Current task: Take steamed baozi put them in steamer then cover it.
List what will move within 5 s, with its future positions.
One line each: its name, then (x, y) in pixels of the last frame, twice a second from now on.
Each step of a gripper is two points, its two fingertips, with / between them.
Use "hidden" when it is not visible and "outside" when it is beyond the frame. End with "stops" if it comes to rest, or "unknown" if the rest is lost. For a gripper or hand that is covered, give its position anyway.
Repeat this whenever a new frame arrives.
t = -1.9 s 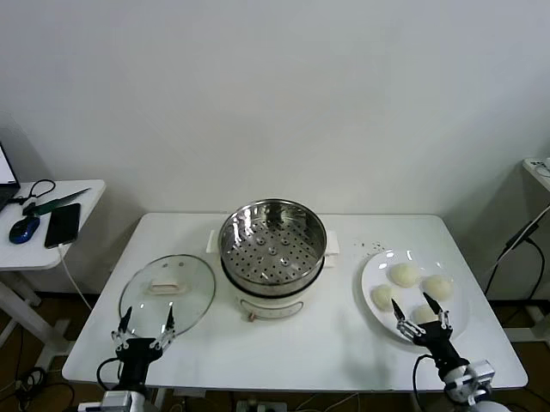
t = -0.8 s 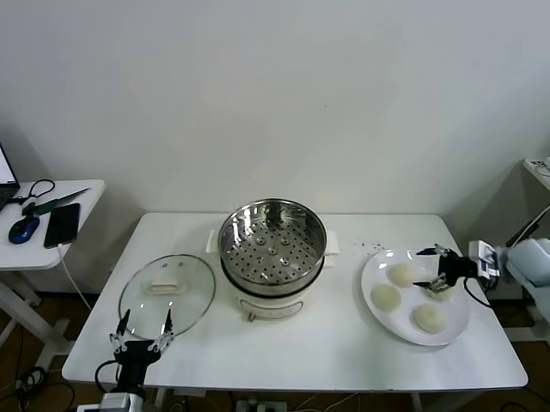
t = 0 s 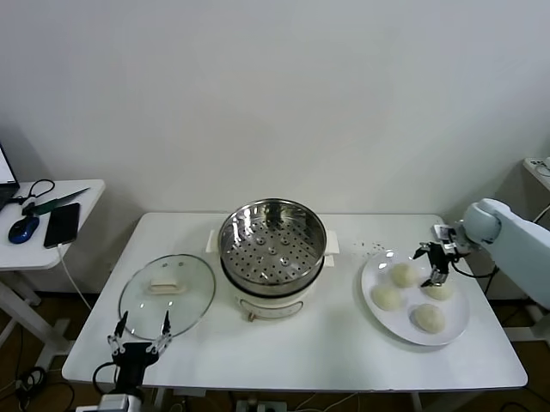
white baozi: (404, 275) (404, 275) (402, 275) (390, 248) (379, 221) (333, 199) (288, 206) (272, 224) stops
robot's left gripper: (126, 313)/(165, 312) (128, 315)/(167, 315) (128, 316)/(167, 316) (127, 317)/(166, 316) (134, 314)/(172, 314) (133, 318)/(172, 319) (128, 319)/(168, 320) (125, 322)/(164, 323) (126, 322)/(165, 323) (126, 324)/(166, 326) (130, 320)/(169, 322)
robot's right gripper: (411, 260)/(419, 288) (403, 260)/(411, 287) (400, 262)/(408, 286) (399, 254)/(407, 276) (365, 204)/(382, 224) (307, 189)/(332, 200) (265, 207)/(292, 211) (259, 224)/(284, 226) (258, 222)/(288, 225) (279, 204)/(310, 211) (356, 206)/(379, 231)

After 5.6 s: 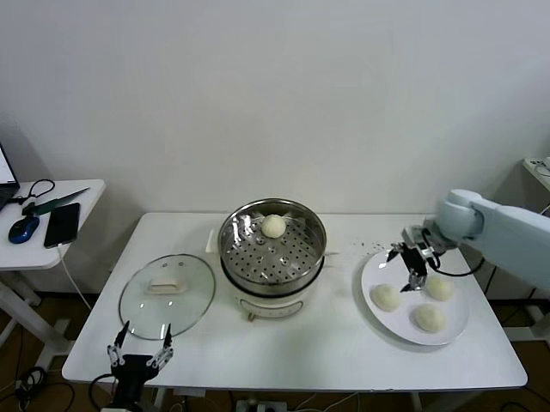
white baozi: (386, 297) (386, 297) (386, 297) (389, 284) (371, 230) (321, 222) (265, 227) (249, 244) (247, 249) stops
robot's right gripper: (391, 268)/(403, 299) (390, 280)/(398, 309) (383, 285)/(390, 311) (388, 272)/(393, 294) (364, 207)/(370, 230) (297, 190)/(300, 213) (255, 217)/(258, 240) (245, 235)/(250, 258) (247, 230)/(253, 257) (304, 213)/(313, 241) (383, 246)/(394, 277)

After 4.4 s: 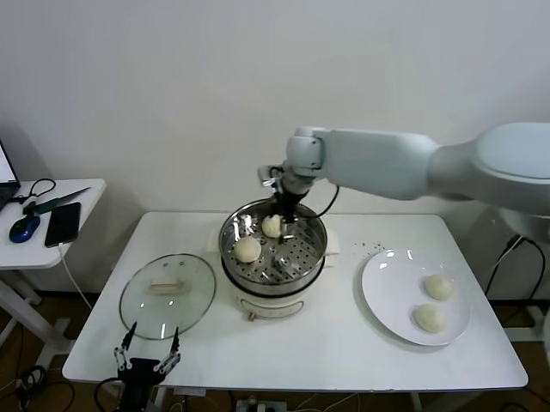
white baozi: (429, 318) (429, 318) (429, 318) (429, 318) (429, 318) (424, 307) (397, 260) (344, 213) (290, 234) (278, 264) (272, 271)
robot's right gripper: (287, 212)/(295, 241) (371, 236)/(382, 267) (412, 281)/(424, 313) (427, 298)/(439, 330) (426, 302)/(438, 332) (422, 299)/(434, 325) (389, 239)/(407, 260) (323, 204)/(349, 215) (276, 237)/(303, 240) (264, 263)/(292, 263) (257, 273)/(289, 273)

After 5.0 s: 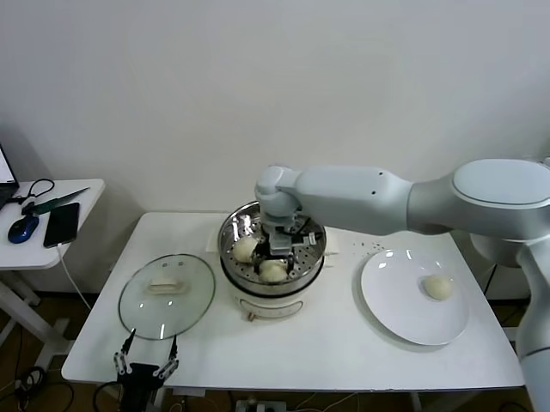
white baozi: (437, 287) (437, 287) (437, 287) (437, 287) (437, 287) (437, 287) (437, 286) (430, 278) (398, 239) (354, 214) (306, 218)
robot's left gripper: (134, 330)/(173, 336) (134, 329)/(173, 334) (134, 324)/(174, 329) (135, 319)/(174, 324) (136, 321)/(175, 326) (137, 324)/(175, 329) (137, 324)/(176, 329) (137, 324)/(176, 329) (143, 322)/(182, 327) (155, 315)/(194, 320) (157, 308)/(196, 313)
robot's right gripper: (257, 273)/(289, 273) (261, 255)/(295, 255) (316, 208)/(345, 225) (401, 230)/(418, 259) (438, 266)/(450, 295) (441, 270)/(452, 298) (435, 272)/(445, 300) (436, 273)/(444, 297) (410, 235)/(414, 258) (348, 197)/(351, 220) (304, 208)/(308, 231)

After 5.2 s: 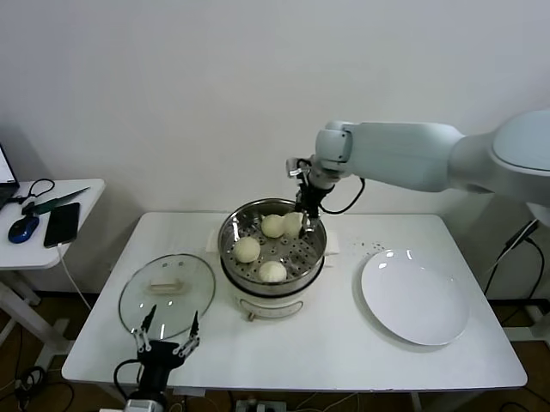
white baozi: (295, 224) (297, 241) (298, 245) stops
robot's left gripper: (154, 307)/(194, 312) (152, 307)/(192, 313) (153, 306)/(192, 312) (151, 308)/(191, 314) (142, 301)/(183, 306) (138, 291)/(178, 298) (140, 275)/(173, 292) (163, 278)/(174, 301) (158, 268)/(164, 290) (157, 261)/(163, 282) (159, 257)/(163, 274)
robot's right gripper: (297, 215)/(301, 238) (298, 232)/(303, 254) (301, 230)/(307, 257) (297, 218)/(302, 245) (302, 193)/(301, 223) (320, 185)/(304, 211) (362, 193)/(337, 210) (406, 229)/(378, 239) (418, 247)/(389, 256) (417, 251)/(388, 260) (414, 256)/(386, 264)

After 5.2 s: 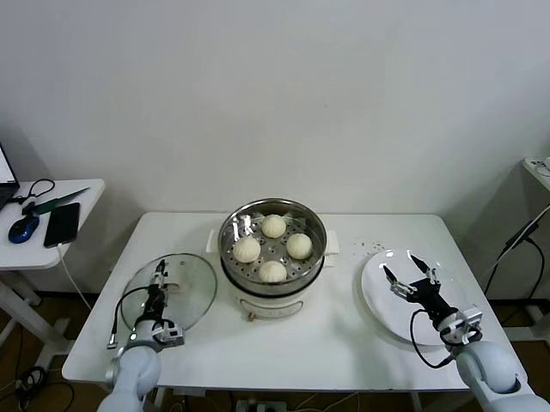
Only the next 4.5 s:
glass lid with white handle: (168, 295) (161, 290) (139, 283) (149, 271) (197, 255) (244, 239) (273, 238) (273, 240) stops
robot's left gripper: (161, 260)/(164, 273) (162, 264)/(162, 266) (135, 256)/(136, 258) (114, 233)/(115, 235) (169, 206)/(170, 208) (239, 202)/(240, 205) (269, 203)/(269, 205) (270, 206)/(271, 208) (267, 208)/(267, 210) (267, 210)/(267, 212)
robot's right gripper: (411, 257)/(383, 266) (411, 258)/(383, 267) (414, 255)/(386, 265) (417, 254)/(389, 264) (415, 254)/(387, 263) (417, 254)/(388, 263) (421, 254)/(392, 264) stops

